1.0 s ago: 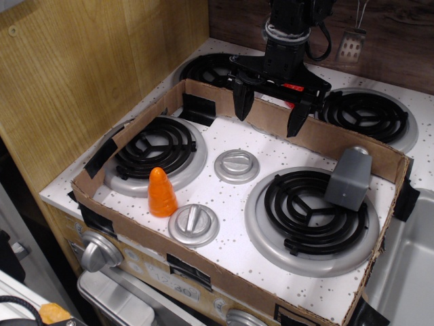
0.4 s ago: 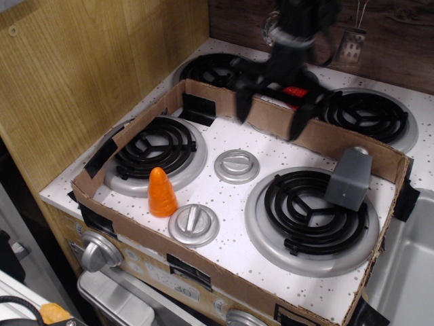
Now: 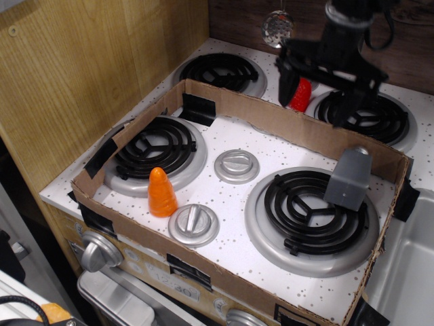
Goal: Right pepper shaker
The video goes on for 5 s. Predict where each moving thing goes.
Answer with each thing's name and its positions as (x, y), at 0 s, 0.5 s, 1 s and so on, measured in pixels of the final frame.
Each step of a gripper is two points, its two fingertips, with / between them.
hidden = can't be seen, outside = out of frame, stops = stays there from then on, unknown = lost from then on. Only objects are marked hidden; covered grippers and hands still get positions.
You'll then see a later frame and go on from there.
gray pepper shaker with silver cap: (349, 179) (349, 179) (349, 179) (347, 177) (343, 176) (336, 169) (328, 170) (319, 186) (313, 195) stops
black robot gripper: (284, 106)/(337, 126) (300, 125)/(353, 144) (315, 144)/(370, 161) (323, 161)/(372, 175) (322, 171)/(365, 182) (314, 162)/(358, 172) (305, 159)/(350, 167) (296, 173)/(342, 178) (290, 179)/(336, 183) (290, 179)/(335, 183) (290, 181)/(336, 186)

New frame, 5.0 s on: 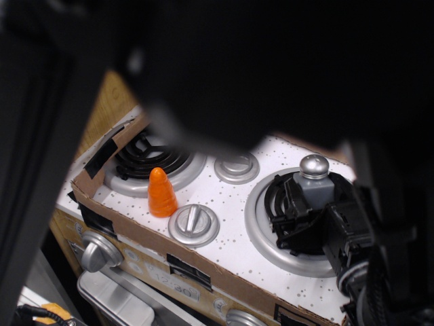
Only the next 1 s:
gray pepper shaker with silver cap: (312, 196) (310, 213) (309, 215)
black robot gripper: (290, 181)/(336, 186) (284, 178)/(348, 184) (296, 154)/(358, 164)

